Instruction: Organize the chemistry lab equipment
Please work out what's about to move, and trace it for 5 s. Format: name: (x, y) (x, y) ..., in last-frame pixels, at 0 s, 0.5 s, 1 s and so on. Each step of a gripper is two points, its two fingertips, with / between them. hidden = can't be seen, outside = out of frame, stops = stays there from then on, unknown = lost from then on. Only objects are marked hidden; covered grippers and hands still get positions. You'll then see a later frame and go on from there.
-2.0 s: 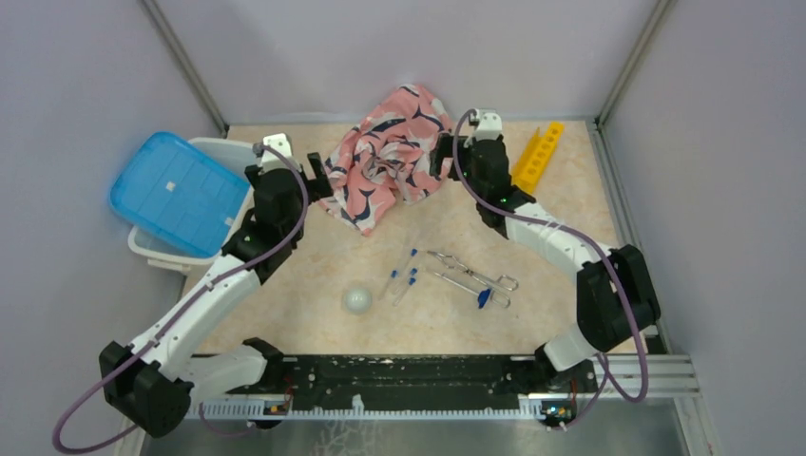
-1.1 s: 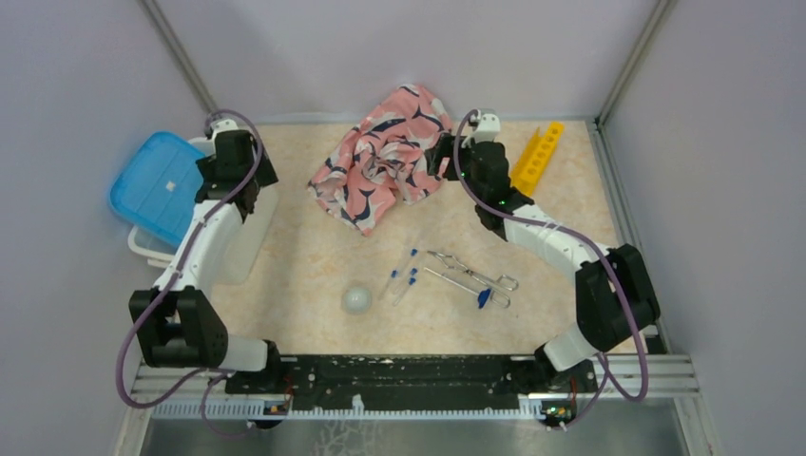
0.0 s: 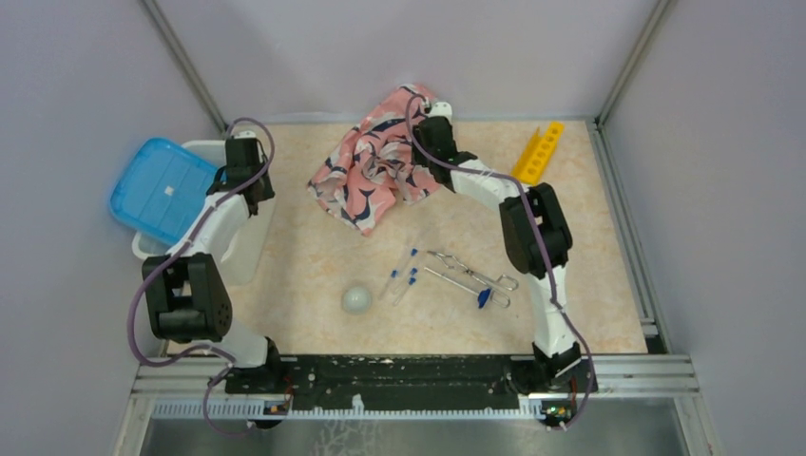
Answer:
white plastic bin: (208, 213) (227, 205) (245, 197) (276, 177) (302, 161) (336, 158) (377, 163) (390, 167) (387, 172) (382, 181) (380, 194)
blue plastic lid: (179, 198) (195, 191) (212, 184) (244, 160) (272, 144) (309, 138) (355, 140) (371, 144) (369, 148) (364, 155) (359, 165)
pink patterned cloth: (384, 157) (381, 159) (377, 160) (365, 159) (356, 160) hidden (339, 161) stops
robot's left gripper: (253, 193)/(265, 191) (280, 187)/(292, 187) (287, 178)/(301, 179) (325, 169)/(339, 174) (351, 159)/(364, 167) (386, 162)/(399, 172) (424, 174)/(433, 187) (432, 173)/(440, 187) (422, 177)/(431, 192) (421, 177)/(429, 192) (422, 178)/(422, 178)
robot's right gripper: (416, 153)/(432, 152) (411, 149)/(422, 148) (383, 169)/(390, 167) (347, 181)/(352, 180) (366, 163)/(384, 165) (409, 135)/(427, 139) (438, 143)/(462, 146) (457, 151)/(486, 151) (464, 156)/(494, 155) (466, 165)/(496, 164) (469, 167)/(494, 168)

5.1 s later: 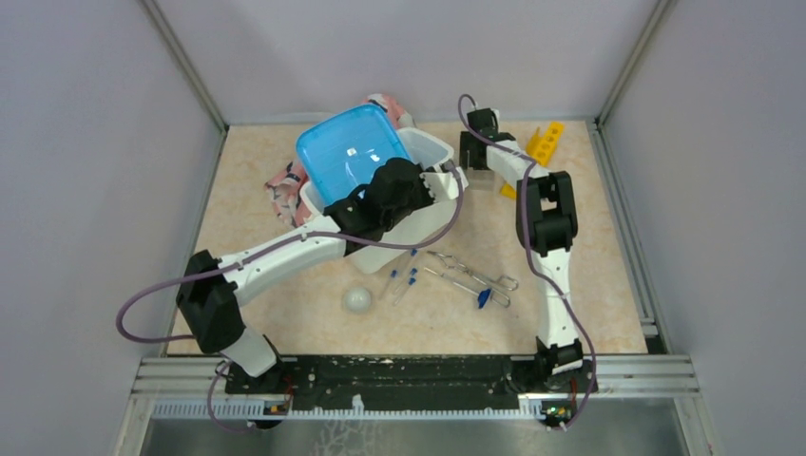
blue plastic lid: (358, 168) (354, 170) (350, 167) (343, 161) (343, 160) (347, 162) stops
clear plastic rack: (480, 170) (480, 170) (481, 169) (484, 164) (489, 160) (497, 157) (506, 164) (507, 189) (498, 211) (491, 223) (488, 230)
robot's left gripper: (420, 177)/(420, 177) (420, 179)/(420, 179) (422, 181)/(422, 181) (413, 177)/(413, 177) (415, 180)/(415, 180) (418, 187)/(418, 187) (420, 189)/(422, 192) (420, 190)/(428, 202) (420, 182)/(432, 198) (407, 165)/(424, 179) (365, 155)/(390, 163)
robot's right gripper: (469, 167)/(494, 168) (469, 167)/(494, 167) (470, 166)/(495, 167) (472, 155)/(498, 156) (476, 145)/(503, 146) (479, 139)/(508, 141) (500, 140)/(531, 145) (506, 177)/(537, 180) (492, 203)/(522, 202) (481, 220)/(509, 218) (478, 232)/(505, 230)

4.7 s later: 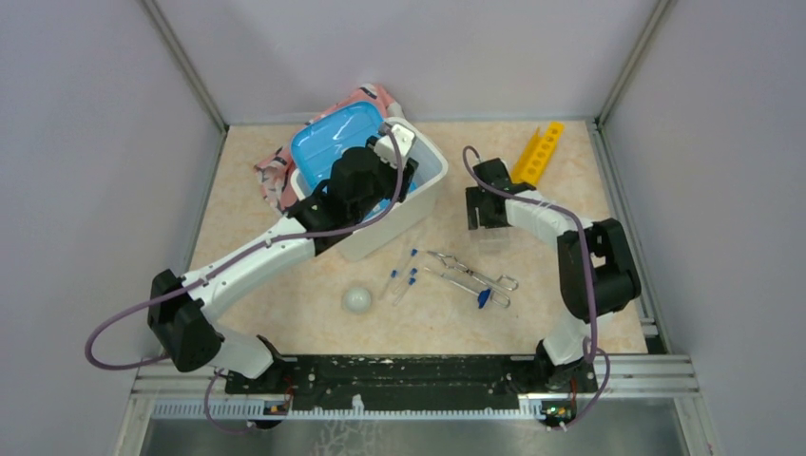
white plastic bin: (371, 188) (371, 188) (371, 188) (371, 188) (371, 188) (371, 188) (372, 192) (373, 196) (373, 201) stops
blue plastic lid: (353, 165) (353, 165) (354, 166) (354, 166) (354, 166) (357, 165) (364, 166) (368, 168) (371, 171) stops
robot's left gripper: (391, 159)/(412, 171) (332, 146)/(359, 149) (300, 151)/(328, 148) (279, 160)/(307, 153) (284, 150)/(310, 145) (301, 151)/(315, 149) (313, 147)/(313, 147) (316, 144)/(317, 145) (322, 142)/(325, 143) stops
robot's right gripper: (478, 226)/(506, 223) (476, 233)/(503, 231) (474, 233)/(502, 231) (472, 234)/(501, 232) (469, 236)/(500, 234) (469, 233)/(502, 232) (469, 230)/(502, 228) (469, 224)/(503, 222) (467, 224)/(501, 221) (470, 196)/(507, 195) (440, 171)/(475, 164)

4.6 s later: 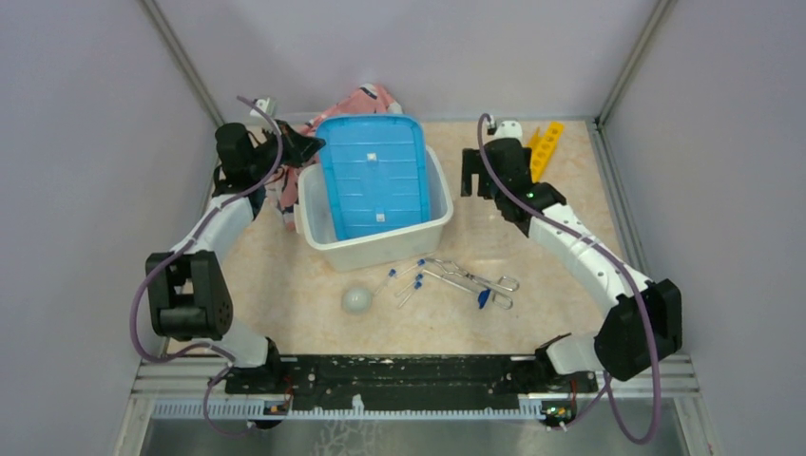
blue plastic lid: (374, 175) (374, 175) (374, 175) (375, 175) (373, 173) (373, 153) (373, 133) (382, 101) (424, 59) (447, 63) (456, 76)
robot's left gripper: (324, 141)/(324, 141) (324, 140)/(324, 140) (325, 140)/(325, 140) (326, 139)/(326, 139) (323, 136)/(329, 138) (315, 125)/(325, 127) (286, 109)/(302, 110) (310, 133)/(328, 136) (348, 202)/(361, 204) (357, 248)/(369, 249) (360, 278)/(373, 279)
robot's right gripper: (468, 180)/(505, 179) (432, 170)/(467, 161) (410, 172)/(439, 158) (405, 160)/(420, 149) (404, 151)/(406, 149) (401, 132)/(402, 129) (402, 125)/(404, 123) (422, 77)/(425, 73) (471, 36)/(476, 32) (488, 48)/(495, 46) (497, 68)/(503, 66)

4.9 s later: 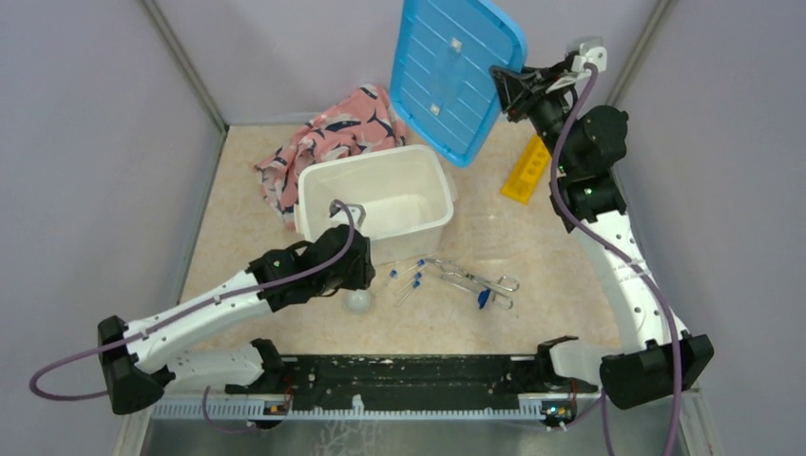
blue plastic lid: (456, 74) (458, 81) (459, 87) (460, 88) (460, 88) (460, 89) (459, 91) (458, 94) stops
robot's left gripper: (361, 271)/(373, 273) (346, 292)/(363, 293) (336, 300)/(356, 299) (340, 292)/(357, 289) (340, 287)/(355, 283) (345, 309)/(357, 306) (338, 324)/(350, 318) (340, 323)/(351, 316) (332, 325)/(343, 320) (335, 318)/(348, 317) (327, 301)/(340, 300)
robot's right gripper: (495, 64)/(501, 62) (497, 82)/(504, 80) (497, 86)/(503, 84) (496, 86)/(503, 84) (496, 86)/(502, 84) (497, 86)/(504, 84) (497, 90)/(503, 88) (495, 94)/(502, 92) stops

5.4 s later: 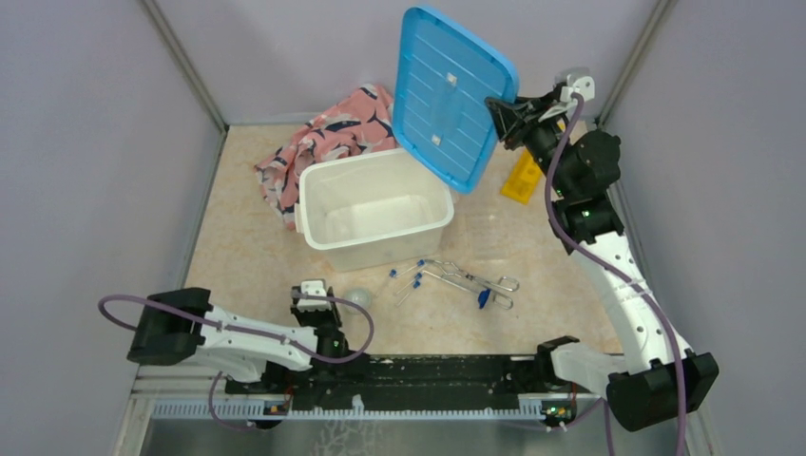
white plastic bin: (375, 207) (375, 207) (375, 207) (375, 207) (375, 207) (375, 207) (375, 207) (375, 205) (368, 189) (370, 183) (373, 178)
blue plastic lid: (452, 99) (451, 100) (451, 101) (451, 100) (453, 97) (454, 96) (455, 97) (456, 98) (456, 99) (455, 91) (455, 83)
robot's left gripper: (317, 288)/(329, 287) (354, 254)/(375, 247) (351, 230)/(378, 208) (380, 177)/(378, 141) (370, 86)/(384, 66) (351, 159)/(351, 159) (361, 252)/(361, 252) (349, 251)/(349, 251) (358, 227)/(358, 227) (369, 211)/(369, 211) (358, 245)/(359, 244)
robot's right gripper: (488, 96)/(494, 94) (485, 98)/(491, 95) (486, 95)/(492, 93) (485, 93)/(491, 91) (485, 90)/(491, 88) (488, 92)/(494, 90) (490, 91)/(496, 89) (487, 90)/(493, 88) (486, 89)/(492, 87) (490, 73)/(496, 71) (488, 71)/(494, 69)

